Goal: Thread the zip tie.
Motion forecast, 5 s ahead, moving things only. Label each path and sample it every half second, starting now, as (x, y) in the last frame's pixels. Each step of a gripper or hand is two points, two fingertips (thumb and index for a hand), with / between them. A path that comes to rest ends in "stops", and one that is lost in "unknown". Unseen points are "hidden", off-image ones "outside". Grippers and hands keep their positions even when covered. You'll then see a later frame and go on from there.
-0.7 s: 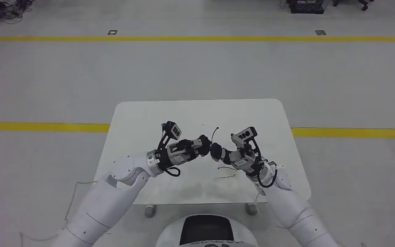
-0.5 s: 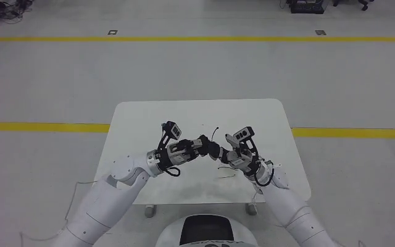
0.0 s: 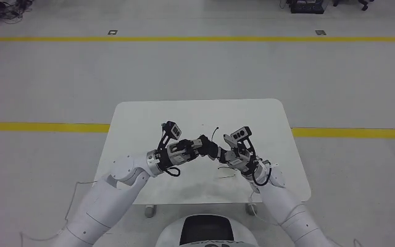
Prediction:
black zip tie: (212, 137) (212, 137) (212, 137) (211, 136) (213, 137) (212, 140) (212, 142) (212, 144) (211, 145) stops
robot's right gripper: (227, 135)/(207, 148) (225, 136)/(206, 147) (222, 138)/(207, 146) (214, 143)/(213, 144) (213, 144)/(213, 144) (213, 145)/(213, 145) (213, 146)/(213, 146) (214, 147)/(214, 147) (213, 148)/(213, 149) stops

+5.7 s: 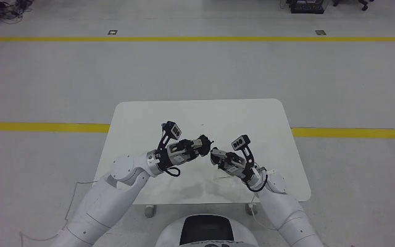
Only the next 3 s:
black zip tie: (212, 149) (213, 150) (215, 149) (218, 148) (218, 146) (218, 143) (218, 140)
robot's right gripper: (211, 151)/(211, 151) (210, 152)/(210, 153) (212, 152)/(212, 152) (218, 149)/(218, 150) (239, 140)/(220, 155) (252, 134)/(232, 149) (264, 132)/(240, 146)

